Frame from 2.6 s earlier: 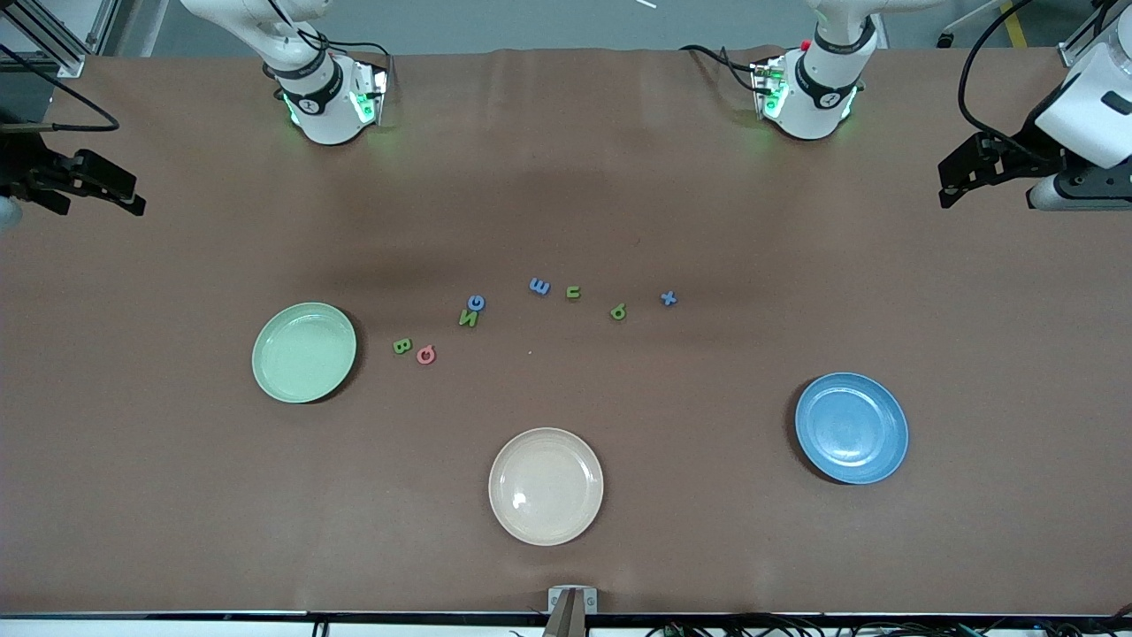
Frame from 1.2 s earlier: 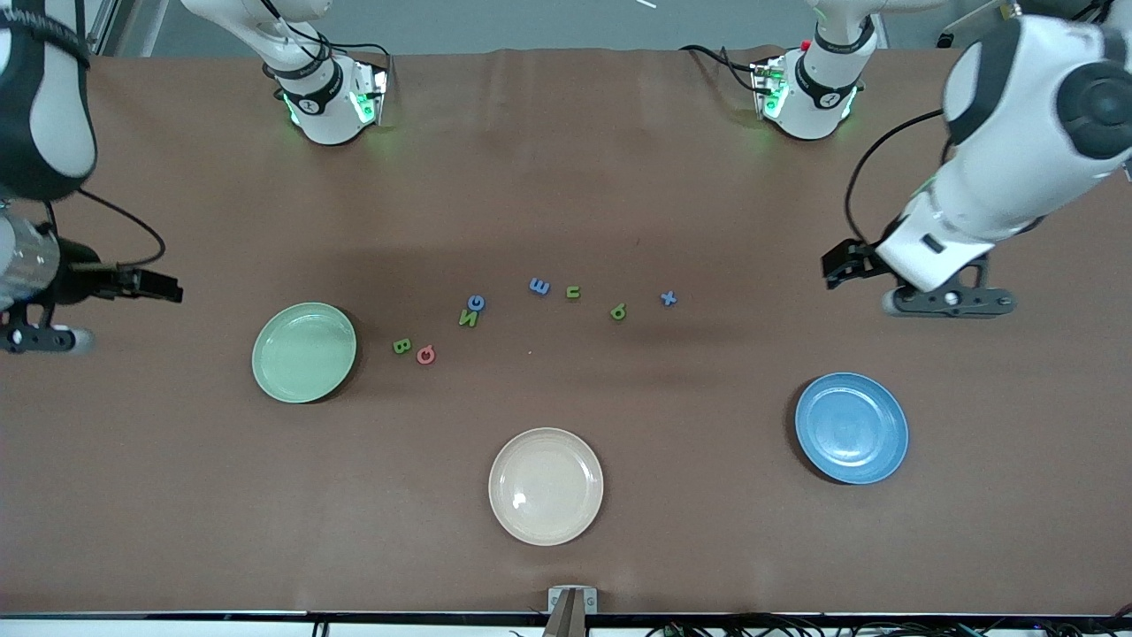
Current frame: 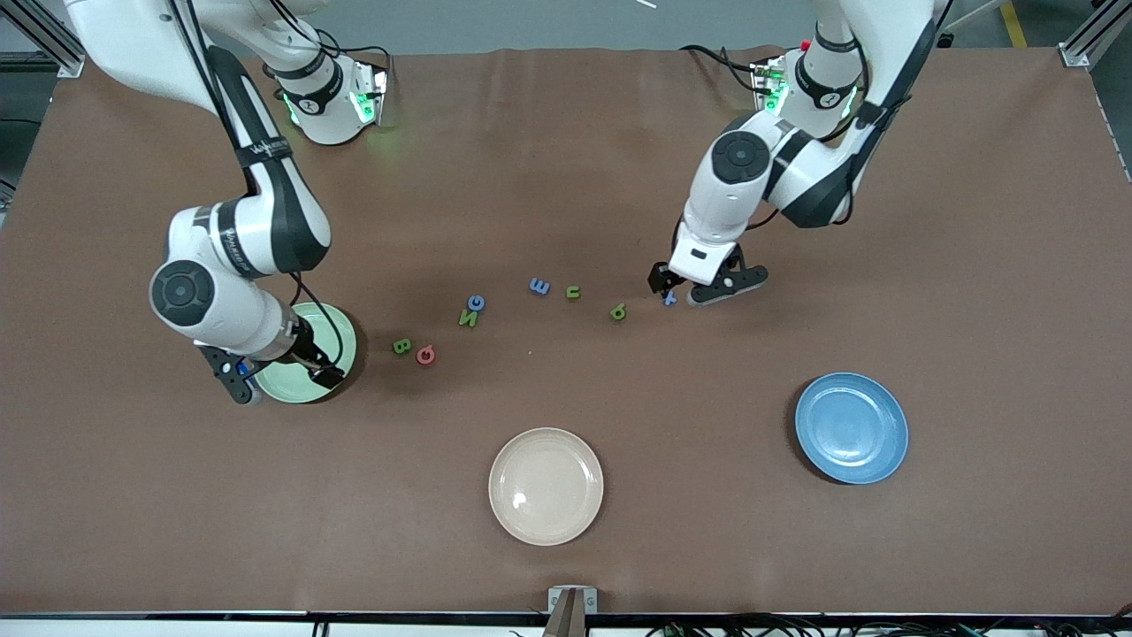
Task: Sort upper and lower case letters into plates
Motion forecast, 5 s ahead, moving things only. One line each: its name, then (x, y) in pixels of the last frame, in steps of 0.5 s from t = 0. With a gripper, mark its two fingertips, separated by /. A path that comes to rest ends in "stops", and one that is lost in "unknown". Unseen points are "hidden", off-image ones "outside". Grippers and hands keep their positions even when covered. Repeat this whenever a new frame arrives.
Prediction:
green letter B: (402, 345) (402, 345) (402, 345) (402, 345) (393, 344) (349, 341) (316, 338) (324, 335) (327, 333) hidden hidden
robot's left gripper: (663, 292)/(706, 277) (657, 297)/(689, 282) (654, 298)/(679, 286) (659, 298)/(674, 291) (665, 319)/(676, 314) (747, 361)/(757, 353) (832, 400)/(843, 394) (862, 416)/(882, 407) (830, 419)/(873, 403) (731, 389)/(775, 370) (659, 356)/(698, 331)
robot's right gripper: (311, 337)/(339, 375) (364, 335)/(387, 369) (387, 337)/(405, 369) (393, 336)/(407, 360) (400, 342)/(407, 353) (334, 341)/(342, 351) (309, 336)/(318, 346) (318, 332)/(327, 341) (321, 333)/(330, 342) (310, 328)/(335, 350) (380, 330)/(408, 365)

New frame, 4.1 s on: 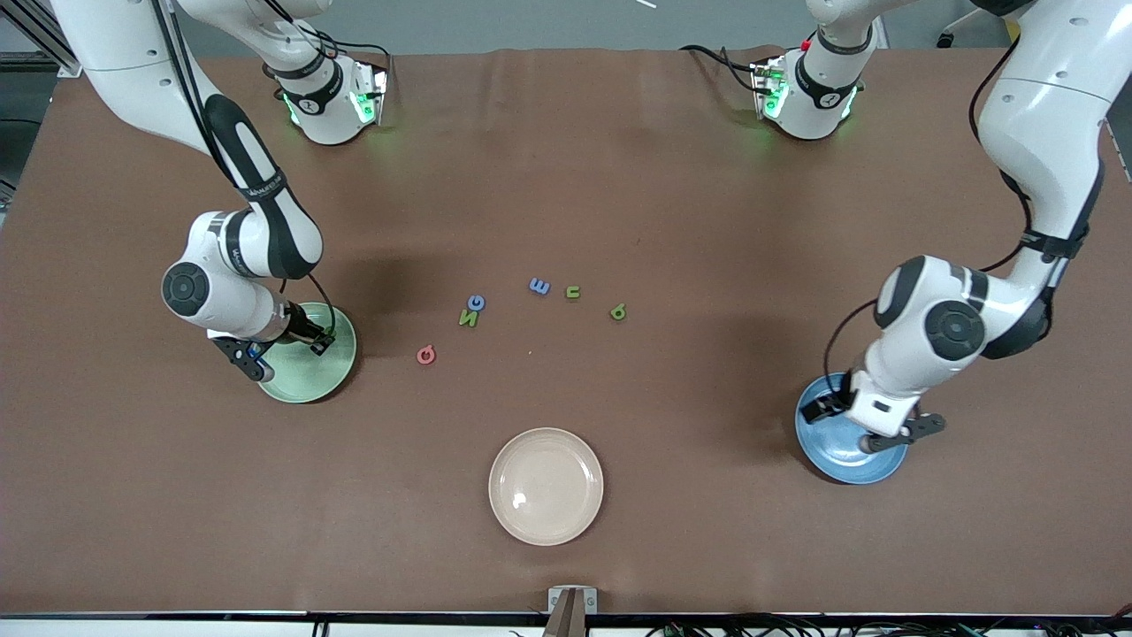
red letter Q: (424, 354) (424, 354) (424, 354) (424, 354) hidden hidden hidden hidden hidden hidden (290, 338)
robot's left gripper: (806, 413)/(850, 397) (710, 381)/(753, 362) (647, 349)/(685, 323) (614, 330)/(646, 302) (601, 322)/(629, 295) (603, 320)/(622, 299) (622, 328)/(633, 316) (712, 372)/(725, 359) (815, 391)/(832, 380) (828, 398)/(845, 387) (795, 402)/(835, 378)
robot's right gripper: (320, 333)/(331, 342) (313, 329)/(343, 357) (393, 332)/(421, 367) (410, 343)/(434, 373) (424, 348)/(439, 366) (423, 350)/(433, 362) (339, 350)/(352, 361) (286, 343)/(300, 352) (284, 336)/(297, 343) (276, 333)/(300, 347) (335, 326)/(370, 356)

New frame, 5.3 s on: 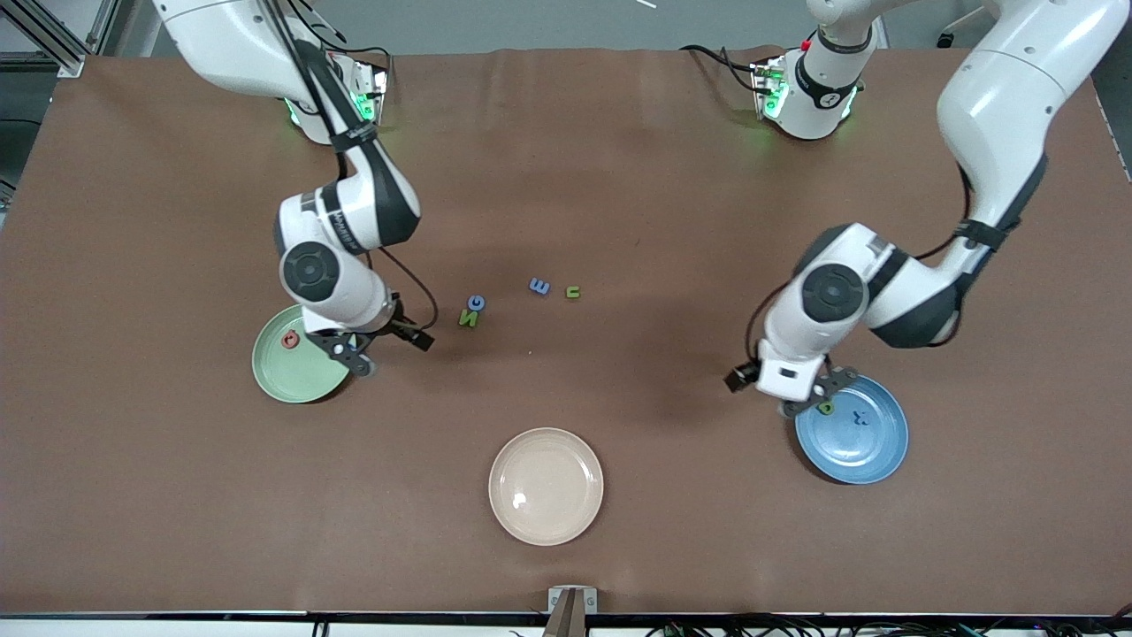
robot's left gripper: (741, 382)/(783, 357) (636, 334)/(676, 311) (581, 315)/(617, 293) (565, 303)/(592, 286) (557, 293)/(581, 279) (559, 293)/(582, 280) (564, 295)/(584, 283) (568, 294)/(580, 286) (603, 332)/(615, 322) (710, 386)/(723, 377) (802, 404)/(817, 397)
robot's right gripper: (385, 314)/(423, 341) (422, 313)/(465, 326) (443, 318)/(485, 325) (454, 320)/(490, 325) (465, 322)/(483, 324) (423, 337)/(439, 340) (311, 351)/(327, 353) (305, 357)/(321, 359) (316, 362)/(331, 364) (315, 361)/(335, 363) (311, 349)/(355, 357)

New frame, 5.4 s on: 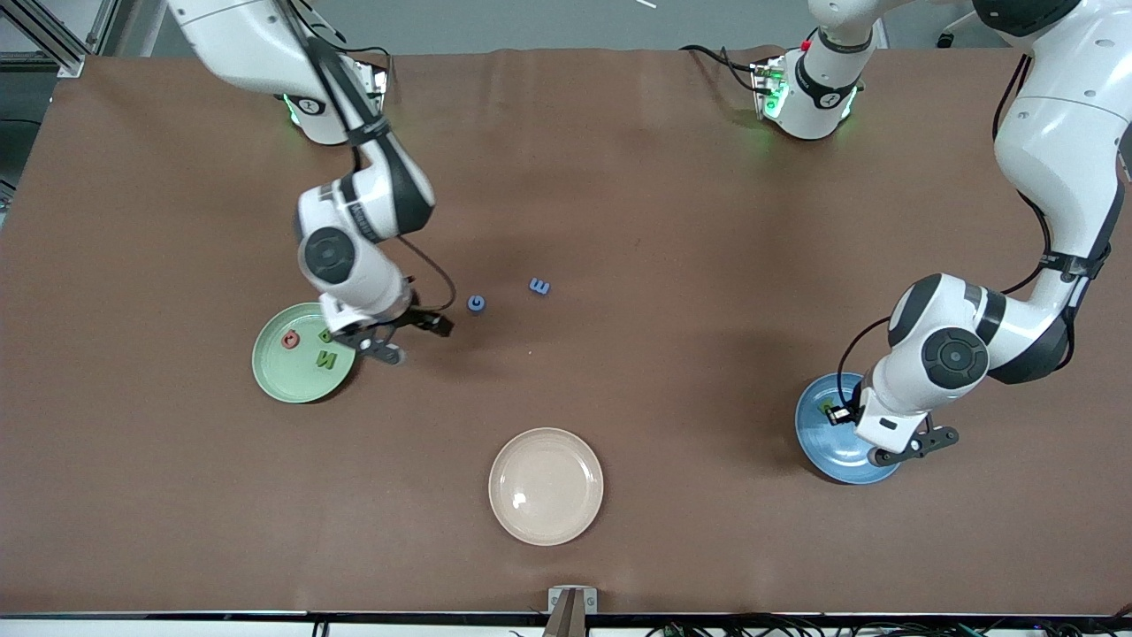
blue letter G: (476, 303) hidden (476, 303) (474, 306) (457, 322) (408, 345) (347, 358) (285, 371) (292, 372) stops
robot's left gripper: (841, 412)/(856, 407) (831, 423)/(866, 411) (755, 400)/(800, 382) (656, 359)/(697, 336) (582, 328)/(614, 300) (548, 309)/(570, 279) (537, 299)/(555, 272) (531, 295)/(544, 274) (533, 290)/(541, 278) (549, 320)/(555, 310) (621, 374)/(630, 364)
robot's right gripper: (398, 317)/(440, 332) (446, 293)/(485, 311) (467, 293)/(495, 306) (475, 299)/(491, 306) (462, 314)/(476, 320) (382, 346)/(398, 351) (272, 365)/(289, 367) (274, 367)/(290, 369) (286, 366)/(302, 368) (289, 364)/(307, 367) (269, 370)/(314, 375)

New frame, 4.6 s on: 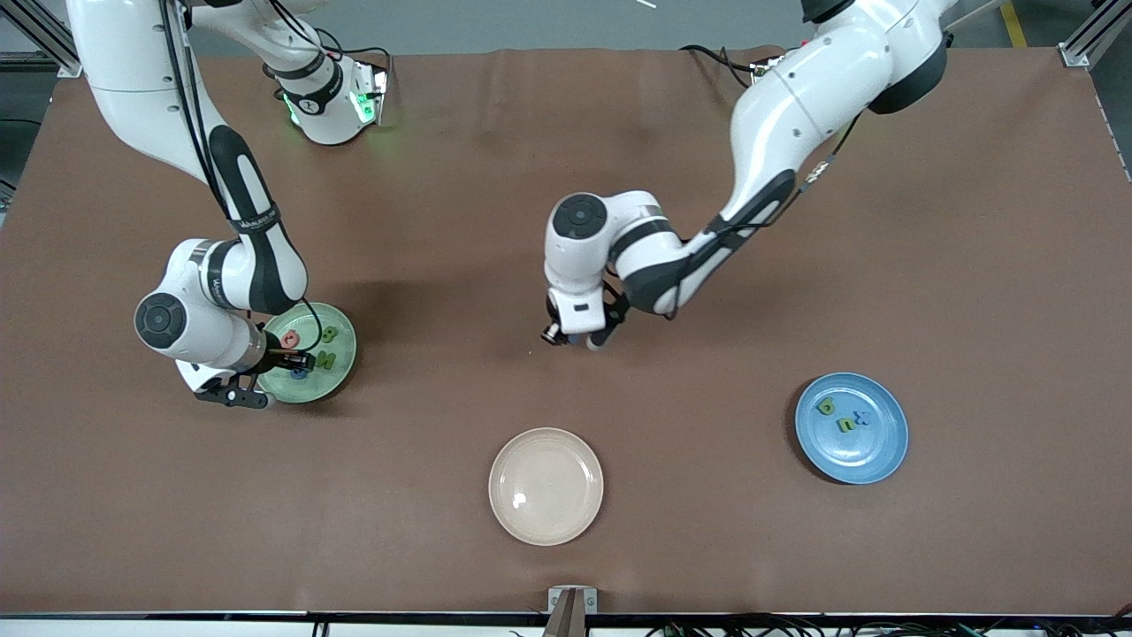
robot's left gripper: (562, 337)/(569, 326) (641, 385)/(652, 376) (714, 402)/(726, 394) (790, 412)/(803, 407) (821, 430)/(835, 426) (822, 438)/(839, 433) (821, 442)/(870, 432) (847, 427)/(903, 422) (921, 393)/(986, 392) (927, 356)/(1000, 356) (907, 348)/(981, 350)
robot's right gripper: (285, 364)/(310, 367) (265, 370)/(310, 375) (196, 348)/(254, 350) (116, 318)/(180, 322) (83, 317)/(151, 322) (54, 278)/(124, 284) (58, 276)/(126, 281) (59, 270)/(127, 273) (62, 262)/(128, 265) (67, 255)/(134, 257) (73, 245)/(139, 246)

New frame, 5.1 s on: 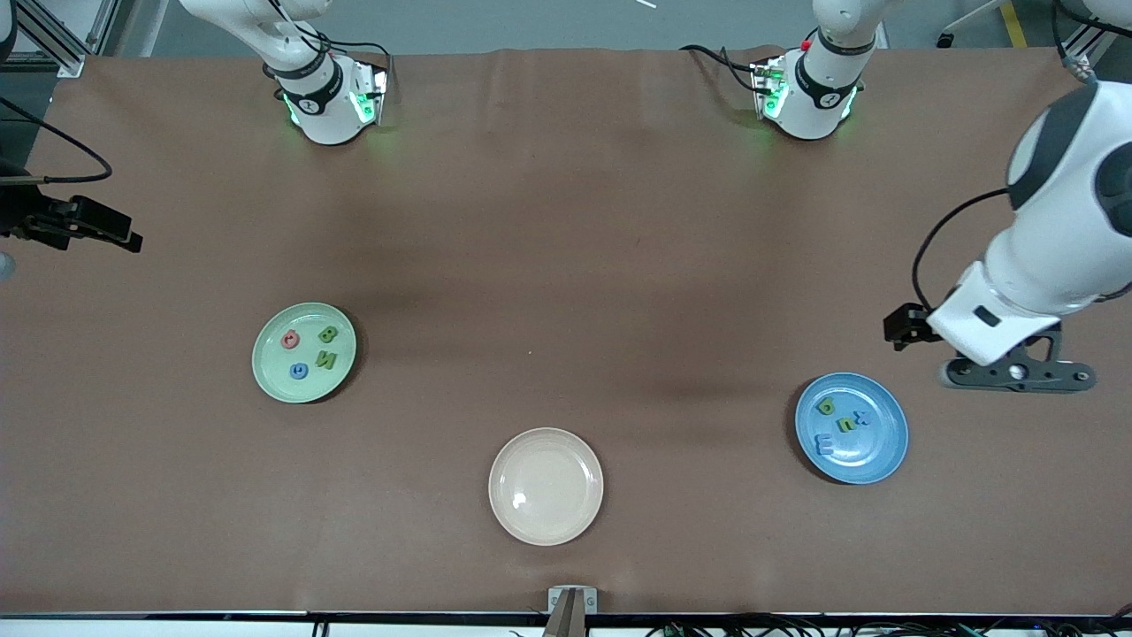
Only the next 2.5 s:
robot's left gripper: (897, 343)/(971, 345) (929, 301)/(1002, 296) (948, 233)/(1024, 232) (942, 209)/(1018, 211) (944, 201)/(1021, 202) (953, 199)/(1031, 200)
robot's right gripper: (72, 244)/(138, 246) (71, 235)/(137, 236) (75, 220)/(141, 220) stops

